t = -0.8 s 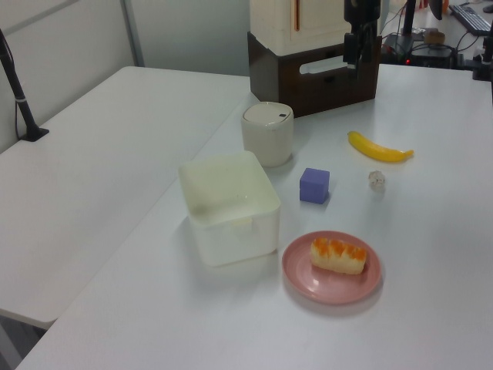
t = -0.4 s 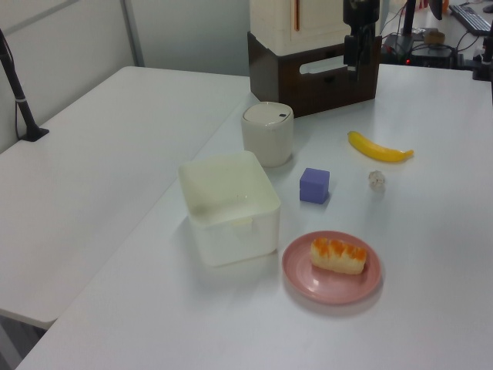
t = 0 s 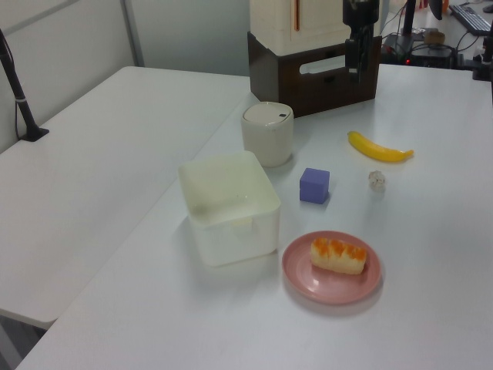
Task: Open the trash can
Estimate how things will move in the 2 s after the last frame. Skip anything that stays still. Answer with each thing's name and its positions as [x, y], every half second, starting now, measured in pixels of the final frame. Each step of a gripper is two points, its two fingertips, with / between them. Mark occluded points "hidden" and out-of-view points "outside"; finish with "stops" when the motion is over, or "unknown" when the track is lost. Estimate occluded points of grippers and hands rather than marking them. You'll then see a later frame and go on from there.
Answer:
gripper: [362, 70]/[353, 82] [343, 82]/[343, 82] [290, 93]/[290, 93] [274, 116]/[274, 116] [275, 98]/[274, 98]

